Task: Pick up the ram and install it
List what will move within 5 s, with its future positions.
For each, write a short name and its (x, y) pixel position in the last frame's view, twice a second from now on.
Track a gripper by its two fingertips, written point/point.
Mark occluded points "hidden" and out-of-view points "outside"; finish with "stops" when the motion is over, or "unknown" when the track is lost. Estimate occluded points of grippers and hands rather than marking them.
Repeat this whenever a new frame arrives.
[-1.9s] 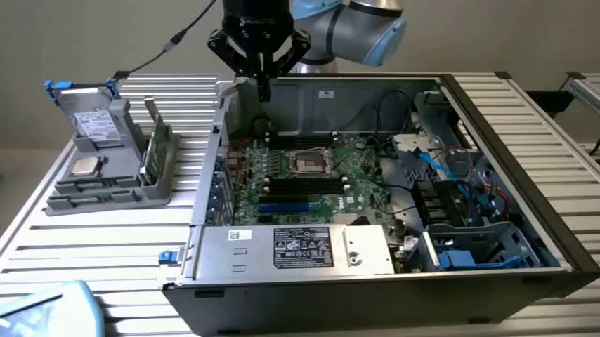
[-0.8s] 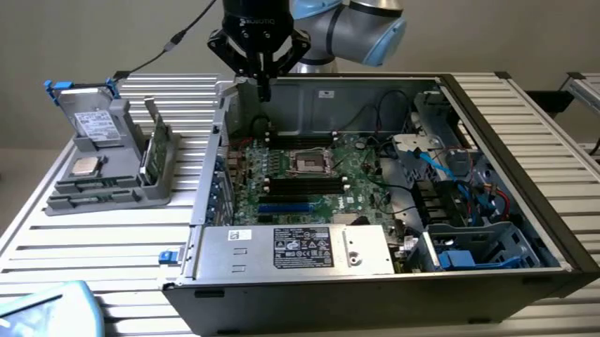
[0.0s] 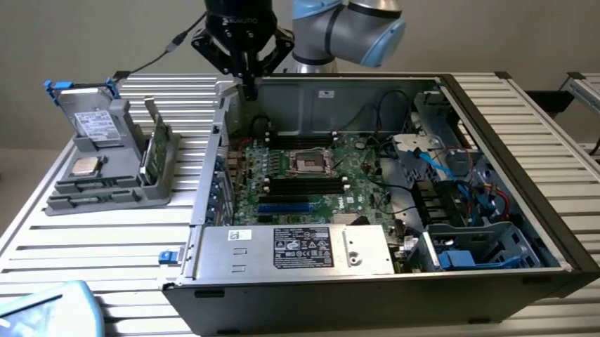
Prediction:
gripper: (250, 96)/(250, 96) (235, 94)/(235, 94) (220, 93)/(219, 93) (204, 92)/(204, 92) (189, 91)/(189, 91) (174, 91)/(174, 91) (160, 94)/(160, 94) (147, 98)/(147, 98) (133, 100)/(133, 100) (119, 102)/(119, 102) (105, 102)/(105, 102)

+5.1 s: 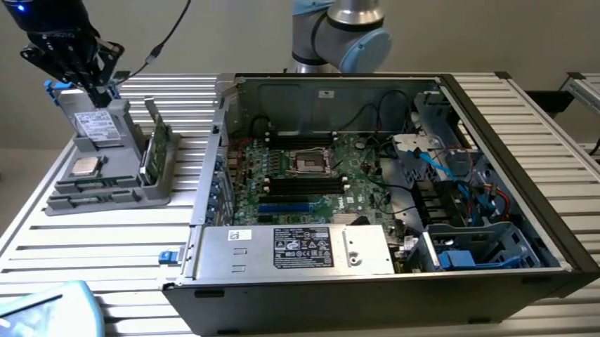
gripper: (102, 102)/(102, 102) (90, 102)/(90, 102) (81, 102)/(80, 102) (78, 103)/(77, 103) (74, 104)/(73, 104) (68, 104)/(67, 104) (58, 105)/(58, 105) (48, 108)/(47, 108) stops

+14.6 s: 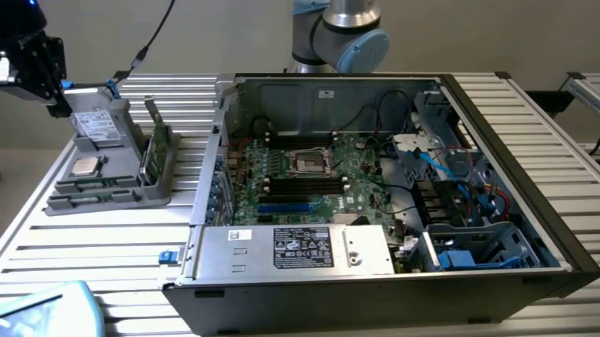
gripper: (62, 113)/(62, 113) (61, 113)/(61, 113) (63, 109)/(59, 117) (66, 111)/(60, 122) (68, 118)/(62, 129) (68, 126)/(63, 137) (69, 134)/(63, 146) (69, 142)/(64, 153) (72, 148)/(67, 160) (75, 153)/(71, 165) (79, 158)/(76, 170)

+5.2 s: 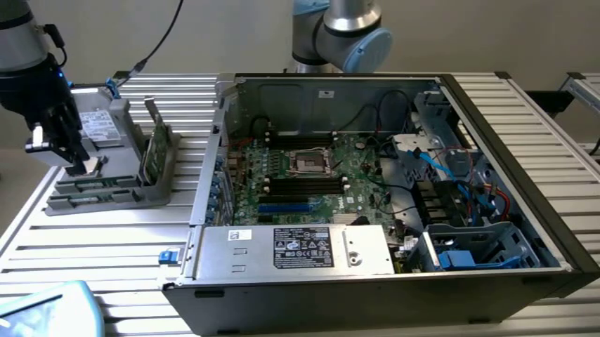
gripper: (81, 160)/(77, 172) (85, 165)/(82, 177) (87, 169)/(85, 181) (90, 173)/(88, 185) (93, 176)/(91, 188) (95, 180)/(93, 192) (97, 183)/(96, 195) (98, 185)/(97, 197) stops

